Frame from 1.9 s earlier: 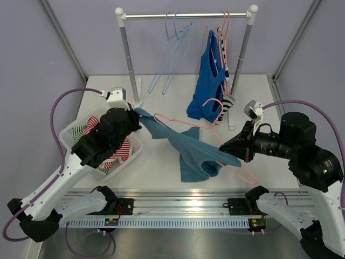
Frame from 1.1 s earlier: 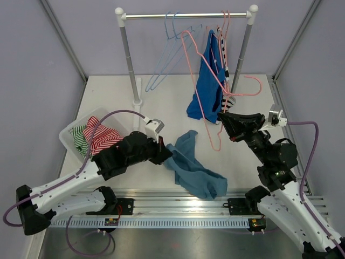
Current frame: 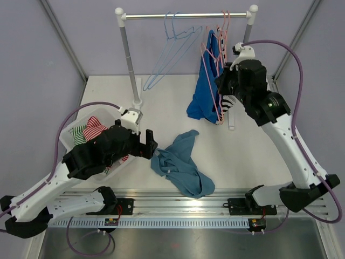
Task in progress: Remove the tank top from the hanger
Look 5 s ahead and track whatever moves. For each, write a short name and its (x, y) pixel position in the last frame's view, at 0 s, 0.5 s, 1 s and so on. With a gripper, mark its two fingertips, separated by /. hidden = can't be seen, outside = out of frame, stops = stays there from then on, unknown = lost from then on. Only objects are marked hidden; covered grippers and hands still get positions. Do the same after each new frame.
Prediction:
teal tank top: (182, 165) (182, 165) (182, 165) (182, 165) (182, 165) (182, 165) (178, 162) (154, 134) (107, 134) (105, 140) (106, 141)
pink hanger: (215, 74) (204, 47) (187, 53) stops
robot's left gripper: (137, 137)/(157, 144) (123, 141)/(143, 147) (122, 138)/(143, 144) (123, 137)/(143, 142) (144, 138)/(164, 142) (170, 154)/(187, 162) (179, 167)/(179, 167) (147, 126)/(148, 126) (94, 118)/(95, 118) (97, 139)/(100, 137) (82, 136)/(99, 124)
robot's right gripper: (217, 80)/(217, 80) (203, 49)/(203, 49) (187, 56)/(187, 56) (186, 59)/(190, 59) (197, 59)/(220, 54) (214, 101)/(234, 92) (208, 105)/(227, 95) (211, 105)/(231, 95) (207, 102)/(225, 91) (204, 89)/(225, 81) (208, 60)/(230, 59)

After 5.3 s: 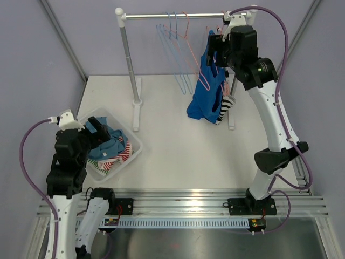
royal blue tank top: (207, 85) (207, 85) (207, 83) (208, 83) (207, 84) (207, 84) (207, 84) (207, 84) (207, 83) (206, 85) (210, 102)
pink hanger: (188, 51) (187, 52) (187, 52) (184, 53) (184, 53) (184, 53) (183, 52) (184, 52) (184, 52) (180, 53) (184, 53)
pink hanger: (218, 53) (218, 53) (218, 51) (218, 51) (218, 52) (218, 52) (218, 52) (217, 52) (217, 51) (214, 58) (216, 83)
robot's left gripper: (85, 134)/(105, 126) (91, 137)/(111, 131) (93, 137)/(113, 131) (94, 137)/(114, 131) (95, 136)/(115, 131) (96, 136)/(116, 131) (97, 136)/(117, 131) (97, 136)/(117, 130) (97, 136)/(117, 131) (97, 136)/(117, 130) (108, 117)/(128, 114)
robot's right gripper: (207, 56)/(225, 54) (210, 55)/(222, 53) (212, 56)/(222, 54) (216, 56)/(226, 54) (223, 53)/(231, 52) (221, 53)/(229, 52) (219, 50)/(226, 49) (216, 56)/(220, 55) (216, 56)/(216, 56) (215, 53)/(215, 53) (217, 83)/(217, 83)

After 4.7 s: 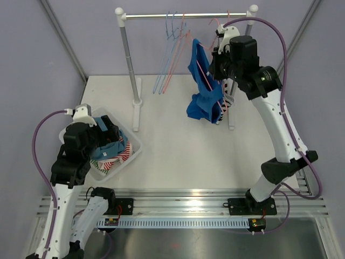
royal blue tank top: (206, 88) (212, 113) (214, 133) (206, 135) (189, 133) (180, 142) (179, 160) stops
pink hanger: (178, 53) (189, 52) (182, 52) stops
pink hanger: (211, 66) (219, 97) (220, 116) (217, 120) (203, 122) (198, 109) (204, 72) (230, 71) (212, 63) (205, 49) (202, 47)
robot's left gripper: (97, 132)/(117, 127) (138, 106)/(158, 109) (180, 93)/(199, 102) (187, 96)/(187, 96) (135, 97)/(135, 97) (142, 111)/(142, 111) (164, 141)/(164, 141) (129, 138)/(149, 143) (118, 141)/(138, 145) stops
robot's right gripper: (211, 69)/(211, 69) (223, 99)/(223, 99) (221, 120)/(221, 120) (219, 123)/(219, 123) (206, 131)/(206, 131) (203, 123)/(203, 123) (211, 84)/(211, 84) (225, 84)/(225, 84) (214, 60)/(214, 60) (204, 51)/(204, 51) (204, 49)/(204, 49)

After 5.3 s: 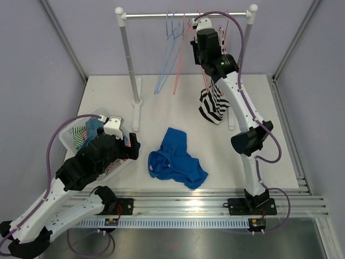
teal tank top: (102, 139) (102, 139) (102, 139) (102, 139) (102, 139) (104, 141) (107, 144) stops
royal blue tank top: (176, 160) (176, 160) (176, 160) (178, 162) (160, 148) (132, 123) (103, 139) (102, 142) stops
robot's left gripper: (119, 140)/(139, 144) (118, 138)/(139, 141) (153, 144)/(171, 149) (169, 161)/(184, 168) (172, 162)/(173, 162) (124, 115)/(125, 115) (90, 132)/(91, 132) (99, 144)/(99, 144) (78, 132)/(95, 118) (108, 121)/(128, 118) (107, 125)/(128, 123)
robot's right gripper: (200, 53)/(201, 53) (196, 55)/(214, 51) (212, 81)/(234, 75) (208, 106)/(227, 96) (207, 105)/(225, 95) (208, 105)/(225, 94) (208, 95)/(227, 87) (209, 78)/(230, 74) (213, 59)/(235, 58) (217, 54)/(224, 53) (223, 53)/(223, 53)

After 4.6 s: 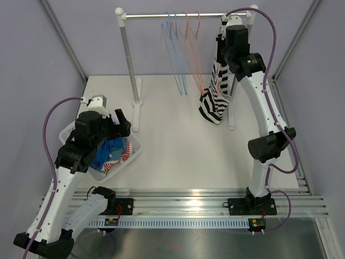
black and white striped tank top: (217, 86) (217, 86) (219, 84) (220, 106) (223, 137) (222, 142) (215, 142) (196, 144) (192, 156) (186, 158) (185, 159)
pink hanger: (222, 52) (223, 51) (230, 58) (232, 94) (240, 117) (238, 124) (228, 122) (210, 113) (216, 70) (243, 73) (233, 60)
robot's left gripper: (109, 126)/(129, 123) (108, 126)/(129, 124) (115, 123)/(134, 123) (138, 109)/(156, 112) (187, 82)/(209, 92) (200, 93)/(207, 97) (171, 94)/(171, 94) (151, 106)/(151, 106) (172, 144)/(173, 144) (137, 134)/(157, 141) (118, 136)/(138, 140)
robot's right gripper: (219, 54)/(223, 54) (224, 52)/(224, 52) (231, 57)/(231, 57) (235, 93)/(235, 93) (245, 121)/(245, 121) (241, 128)/(241, 128) (232, 130)/(232, 130) (222, 126)/(222, 126) (214, 89)/(214, 89) (251, 78)/(251, 78) (231, 63)/(231, 63)

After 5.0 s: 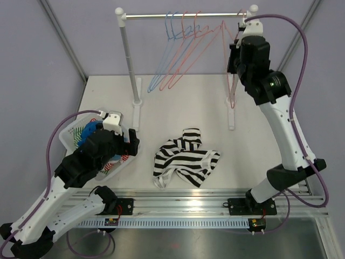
royal blue tank top: (101, 143) (101, 143) (101, 143) (101, 143) (101, 143) (101, 143) (101, 143) (101, 143) (100, 147) (100, 148) (99, 151)
black and white striped tank top: (185, 159) (185, 159) (185, 159) (185, 159) (185, 159) (184, 159) (180, 155) (137, 119) (106, 134) stops
pink hanger: (232, 59) (223, 48) (214, 53) (212, 53) (210, 52) (211, 53) (211, 53) (212, 52) stops
robot's left gripper: (118, 136)/(139, 140) (120, 135)/(140, 140) (120, 135)/(140, 139) (123, 134)/(143, 137) (163, 143)/(181, 149) (175, 158)/(191, 166) (177, 154)/(178, 155) (131, 114)/(131, 113) (97, 130)/(97, 130) (101, 138)/(102, 138) (93, 140)/(102, 132)
robot's right gripper: (233, 58)/(233, 58) (220, 50)/(220, 50) (215, 54)/(215, 54) (209, 57)/(230, 54) (240, 86)/(263, 79) (219, 103)/(238, 95) (218, 104)/(236, 96) (220, 105)/(237, 96) (219, 105)/(237, 96) (210, 108)/(225, 99) (216, 115)/(232, 104)

